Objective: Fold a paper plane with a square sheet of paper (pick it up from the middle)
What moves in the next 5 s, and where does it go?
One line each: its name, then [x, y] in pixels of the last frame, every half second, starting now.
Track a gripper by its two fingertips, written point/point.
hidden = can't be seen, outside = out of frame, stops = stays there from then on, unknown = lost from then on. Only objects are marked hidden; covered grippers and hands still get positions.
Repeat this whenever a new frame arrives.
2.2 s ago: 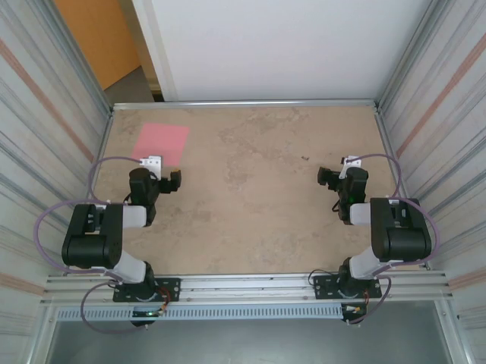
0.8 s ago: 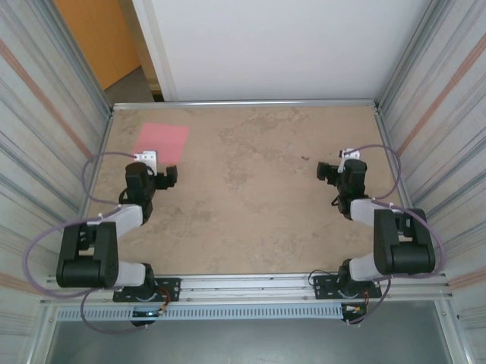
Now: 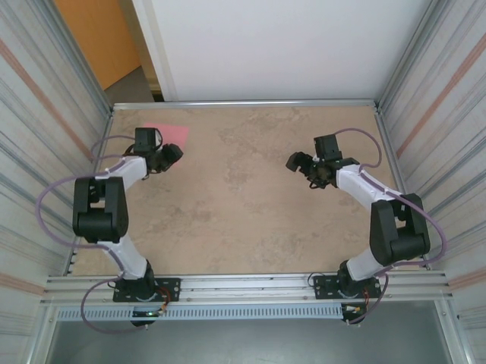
pink square paper sheet: [160, 144] [161, 144] [167, 146] [219, 169] [250, 190] [253, 195] stops
robot's left gripper: [174, 160]/[180, 154] [176, 155]/[176, 154] [178, 158]/[178, 157] [233, 186]/[233, 186] [244, 215]/[244, 215] [225, 202]/[229, 201] [224, 198]/[229, 195] [226, 198]/[234, 194] [233, 197]/[238, 193] stops
robot's right gripper: [291, 165]/[310, 176] [285, 168]/[303, 179] [284, 170]/[302, 181] [295, 168]/[310, 179] [296, 170]/[309, 178] [254, 174]/[263, 176] [255, 175]/[265, 179] [263, 182]/[272, 189] [275, 186]/[282, 191] [273, 194]/[278, 196] [270, 196]/[275, 199]

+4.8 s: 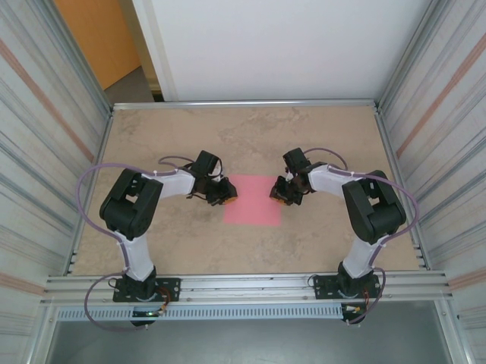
pink square paper sheet: [253, 199] [252, 196] [250, 194] [247, 194] [247, 194] [245, 183] [247, 170] [249, 167] [250, 168] [250, 172] [248, 184]
robot's left gripper: [234, 199]/[237, 197] [237, 199]/[240, 196] [239, 197]/[246, 192] [239, 196]/[250, 189] [240, 198]/[248, 194] [239, 189]/[242, 188] [246, 169]/[247, 168] [243, 167]/[244, 166] [243, 168]/[244, 166] [216, 175]/[225, 165] [205, 182]/[217, 171]
robot's right gripper: [272, 197]/[277, 200] [269, 194]/[273, 197] [261, 191]/[265, 194] [253, 192]/[258, 195] [251, 193]/[255, 195] [266, 177]/[277, 185] [258, 167]/[267, 174] [259, 164]/[264, 168] [259, 164]/[260, 165] [272, 163]/[272, 163] [253, 171]/[253, 171]

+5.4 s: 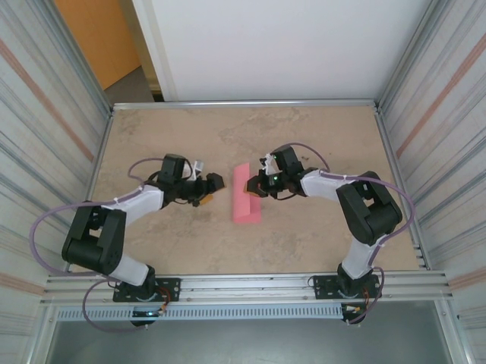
robot's left gripper: [213, 196]/[226, 187] [227, 201]/[239, 196] [232, 200]/[241, 196] [231, 202]/[237, 199] [231, 204]/[239, 202] stops
robot's right gripper: [244, 190]/[245, 190] [251, 196]/[252, 196] [250, 194]/[251, 194] [257, 187]/[264, 192] [275, 188]/[282, 193] [276, 189]/[283, 193] [276, 190]/[283, 194] [274, 191]/[281, 195] [257, 192]/[261, 194] [252, 197]/[254, 198] [253, 198]/[254, 199]

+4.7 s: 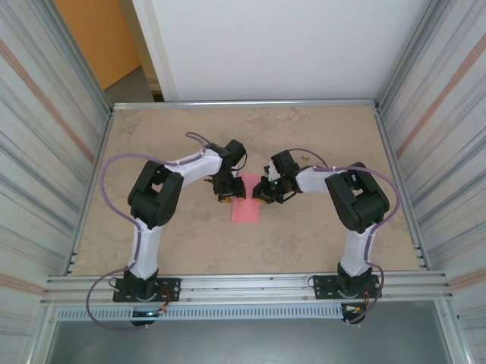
robot's left gripper: [230, 206]/[240, 205] [231, 202]/[242, 200] [235, 186]/[242, 184] [250, 196]/[250, 195] [248, 200]/[249, 200] [245, 202]/[246, 202] [226, 201]/[227, 201] [246, 196]/[246, 195] [227, 190]/[228, 190] [243, 188]/[243, 188] [228, 180]/[228, 179]

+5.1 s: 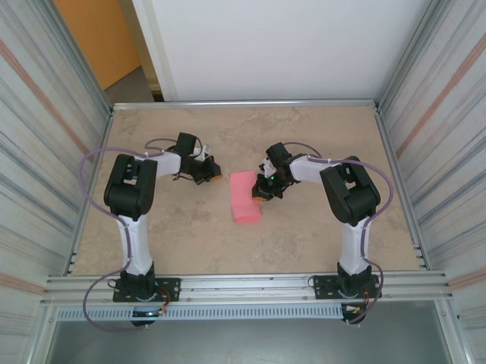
robot's left gripper: [222, 176]/[223, 175] [241, 178]/[241, 177] [227, 171]/[228, 171] [237, 187]/[237, 186] [242, 207]/[242, 207] [229, 214]/[229, 214] [243, 215]/[243, 215] [232, 227]/[232, 227] [232, 198]/[235, 197] [236, 192]/[240, 189] [235, 193]/[239, 190]
robot's right gripper: [254, 200]/[255, 200] [254, 200]/[255, 200] [254, 200]/[255, 200] [254, 200]/[255, 200] [254, 200]/[255, 200] [254, 200]/[255, 200] [254, 200]/[255, 200] [255, 200]/[255, 200] [247, 194]/[253, 196] [266, 192]/[278, 198] [266, 199]/[278, 207]

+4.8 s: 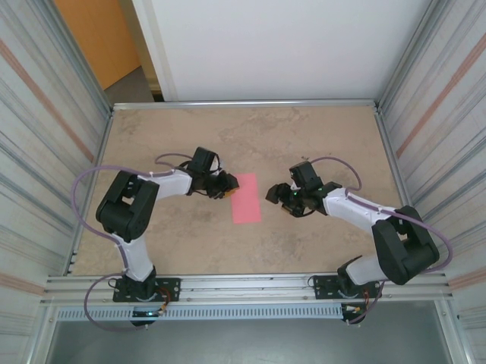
robot's right gripper: [269, 198]/[281, 206] [262, 204]/[271, 209] [258, 211]/[267, 215] [257, 214]/[265, 218] [255, 214]/[263, 217] [257, 214]/[264, 217] [259, 212]/[266, 214] [259, 212]/[266, 215] [256, 214]/[264, 216] [254, 212]/[260, 214] [251, 207]/[257, 209]

